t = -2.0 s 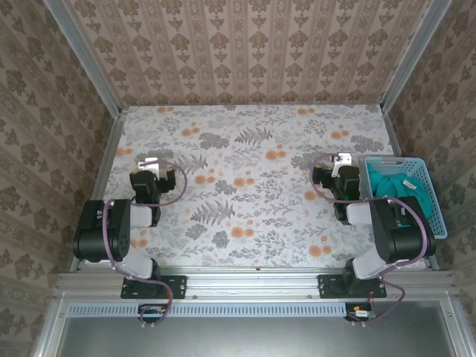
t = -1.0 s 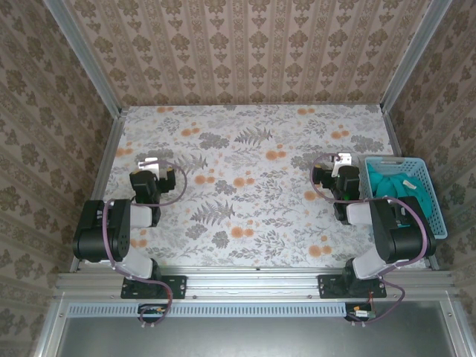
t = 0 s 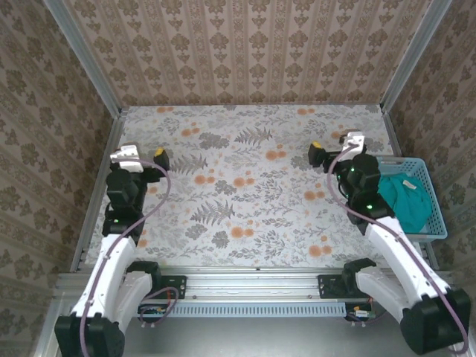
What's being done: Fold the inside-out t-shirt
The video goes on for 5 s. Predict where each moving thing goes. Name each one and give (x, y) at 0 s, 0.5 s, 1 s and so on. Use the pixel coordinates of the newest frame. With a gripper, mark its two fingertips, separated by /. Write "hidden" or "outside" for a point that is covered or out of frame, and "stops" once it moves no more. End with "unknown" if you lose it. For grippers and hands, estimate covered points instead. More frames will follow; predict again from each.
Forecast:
teal t-shirt: (399, 199) (399, 199) (399, 199) (398, 199) (395, 199) (393, 196) (393, 196) (392, 183) (373, 152) (326, 152) (273, 179)
robot's left gripper: (129, 153)/(159, 149) (130, 185)/(153, 170) (159, 185)/(176, 173) (174, 184)/(193, 178) (172, 185)/(192, 178) (172, 185)/(192, 178) (171, 184)/(191, 177) (170, 184)/(190, 177) (171, 184)/(191, 177) (171, 184)/(192, 177) (173, 189)/(194, 182)
robot's right gripper: (316, 142)/(345, 141) (337, 159)/(365, 169) (365, 174)/(387, 192) (357, 177)/(378, 195) (345, 171)/(368, 186) (385, 173)/(406, 194) (381, 187)/(395, 203) (407, 165)/(408, 165) (398, 114)/(400, 115) (319, 65)/(321, 65) (249, 145)/(265, 140)

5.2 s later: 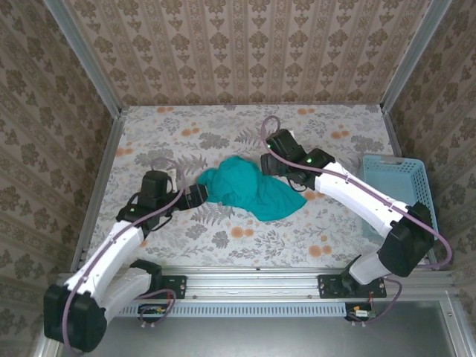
teal t-shirt: (251, 190) (251, 190) (251, 190) (251, 190) (251, 190) (247, 191) (236, 193) (225, 196) (220, 197) (219, 197) (216, 187)
robot's left gripper: (182, 196)/(203, 191) (178, 197)/(200, 189) (189, 196)/(209, 189) (205, 188)/(215, 185) (210, 186)/(215, 185) (209, 184)/(213, 183) (201, 145)/(201, 145) (187, 150)/(188, 150) (192, 192)/(192, 192) (188, 192)/(188, 192) (177, 168)/(178, 168)
robot's right gripper: (267, 162)/(288, 160) (223, 175)/(243, 169) (259, 175)/(259, 174) (256, 183)/(269, 180) (235, 180)/(242, 178) (259, 179)/(259, 179) (260, 158)/(261, 158) (270, 173)/(279, 173) (252, 212)/(269, 205) (256, 204)/(256, 204) (299, 172)/(299, 172)

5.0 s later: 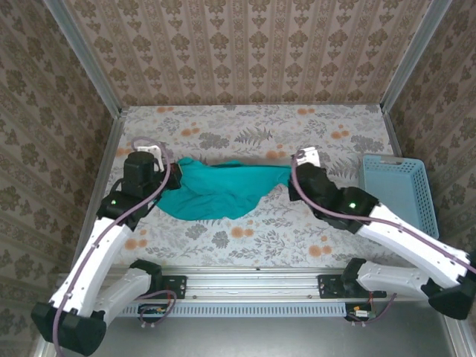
teal t-shirt: (216, 187) (228, 206) (229, 207) (233, 202) (246, 186) (256, 175) (253, 177) (250, 179) stops
robot's left gripper: (177, 168)/(178, 168) (206, 222)/(207, 222) (190, 215)/(207, 212) (206, 207)/(206, 207) (171, 153)/(171, 153) (144, 143)/(144, 143) (171, 120)/(171, 120) (191, 130)/(193, 129) (168, 128)/(182, 122) (182, 184)/(199, 180) (187, 212)/(207, 211)
robot's right gripper: (298, 172)/(299, 172) (318, 212)/(318, 213) (314, 215)/(314, 215) (316, 207)/(316, 207) (340, 161)/(341, 161) (390, 131)/(390, 131) (328, 102)/(329, 102) (298, 117)/(300, 117) (296, 115)/(313, 118) (285, 190)/(304, 189) (282, 234)/(296, 232)

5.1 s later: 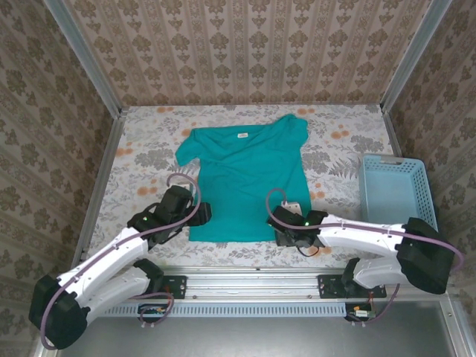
robot's left gripper: (187, 210)/(206, 209) (188, 207)/(208, 206) (194, 208)/(214, 209) (214, 212)/(234, 220) (238, 210)/(258, 226) (247, 215)/(267, 232) (245, 209)/(258, 218) (247, 215)/(257, 224) (251, 217)/(253, 219) (257, 207)/(257, 208) (254, 199)/(254, 199)
robot's right gripper: (282, 235)/(295, 233) (284, 231)/(285, 231) (285, 225)/(286, 225) (286, 223)/(286, 223) (280, 214)/(281, 214) (275, 214)/(276, 214) (280, 214)/(280, 214) (279, 214)/(280, 214) (283, 213)/(283, 213) (277, 218)/(290, 217) (244, 244)/(258, 232)

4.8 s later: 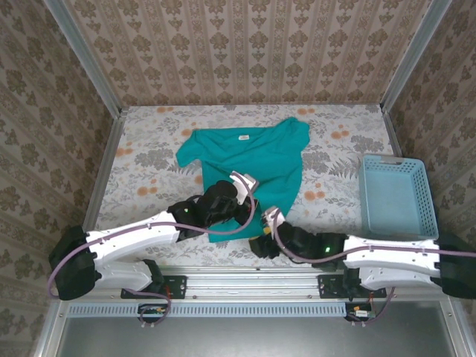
teal t-shirt: (248, 176) (248, 176) (247, 176) (248, 178) (251, 181) (251, 186) (250, 181) (249, 176) (239, 187) (235, 199) (239, 209)
robot's left gripper: (255, 199)/(256, 199) (252, 197)/(253, 197) (251, 198)/(251, 198) (250, 193)/(250, 193) (249, 175)/(250, 175) (264, 164)/(264, 164) (266, 161)/(266, 162) (261, 156)/(261, 156) (203, 129)/(204, 129) (176, 159)/(176, 159) (197, 180)/(198, 180)
robot's right gripper: (251, 238)/(265, 229) (239, 243)/(253, 230) (235, 226)/(249, 215) (242, 208)/(258, 199) (238, 178)/(260, 174) (240, 170)/(265, 167) (238, 172)/(262, 169) (241, 171)/(256, 168) (248, 190)/(248, 189) (245, 205)/(246, 205) (235, 210)/(236, 209)

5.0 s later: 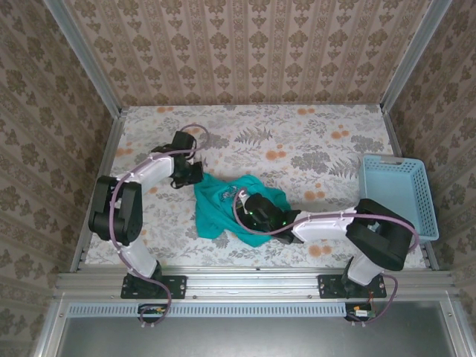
teal t-shirt: (239, 209) (238, 214) (237, 219) (237, 208) (239, 193) (243, 195) (241, 204) (235, 213) (237, 213) (238, 207) (255, 182)
robot's left gripper: (197, 180)/(197, 180) (188, 181)/(189, 181) (191, 187)/(206, 185) (214, 209)/(221, 208) (198, 206)/(198, 206) (166, 208)/(166, 208) (182, 201)/(194, 198) (217, 197)/(234, 198) (242, 189)/(259, 190) (258, 172)/(258, 172) (230, 173)/(230, 173)
robot's right gripper: (236, 209)/(236, 209) (231, 207)/(232, 206) (236, 202)/(236, 202) (238, 197)/(238, 197) (264, 173)/(265, 173) (297, 166)/(297, 166) (261, 177)/(261, 176) (266, 212)/(267, 212) (275, 222)/(275, 222) (285, 188)/(286, 188) (266, 173)/(266, 173)

